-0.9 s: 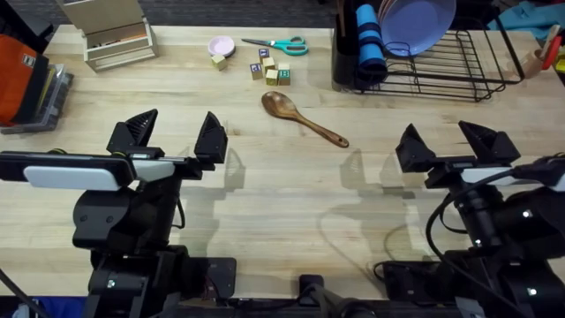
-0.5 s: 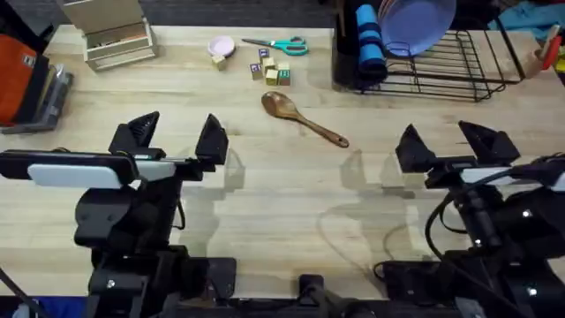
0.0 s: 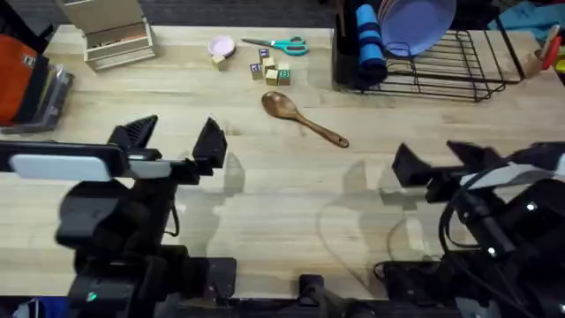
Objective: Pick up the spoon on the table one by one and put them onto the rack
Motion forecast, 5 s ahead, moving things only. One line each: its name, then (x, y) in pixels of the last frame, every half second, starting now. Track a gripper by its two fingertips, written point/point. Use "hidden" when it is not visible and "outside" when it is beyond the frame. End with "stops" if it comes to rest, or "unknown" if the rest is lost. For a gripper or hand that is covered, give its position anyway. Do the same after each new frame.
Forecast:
wooden spoon: (299, 117) (299, 117) (299, 117) (299, 117) (299, 117) (299, 117) (299, 117) (299, 118) (297, 103) (294, 78) (300, 45)
left gripper: (157, 116)/(209, 117) (135, 77)/(197, 79) (119, 31)/(184, 33) (121, 33)/(186, 35) (122, 34)/(186, 35) (122, 34)/(186, 35) (122, 34)/(186, 35) (124, 36)/(188, 38) (127, 39)/(191, 41) stops
right gripper: (403, 143)/(448, 142) (429, 123)/(486, 119) (433, 58)/(490, 57) (422, 58)/(479, 54) (373, 55)/(426, 47) (311, 86)/(355, 69) (289, 123)/(328, 101) (295, 137)/(317, 120) (302, 120)/(312, 109) (302, 92)/(310, 86) (305, 55)/(313, 51)

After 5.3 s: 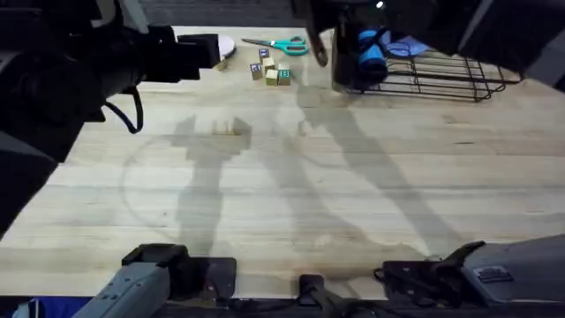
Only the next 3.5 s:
wooden spoon: (311, 18) (350, 2) (348, 5) (346, 10) (347, 14) (348, 17) stops
right gripper: (310, 24)/(319, 21) outside (343, 9)/(351, 6) (342, 15)/(351, 12) (341, 22)/(353, 14) (339, 26)/(358, 11) (338, 12)/(366, 2) outside

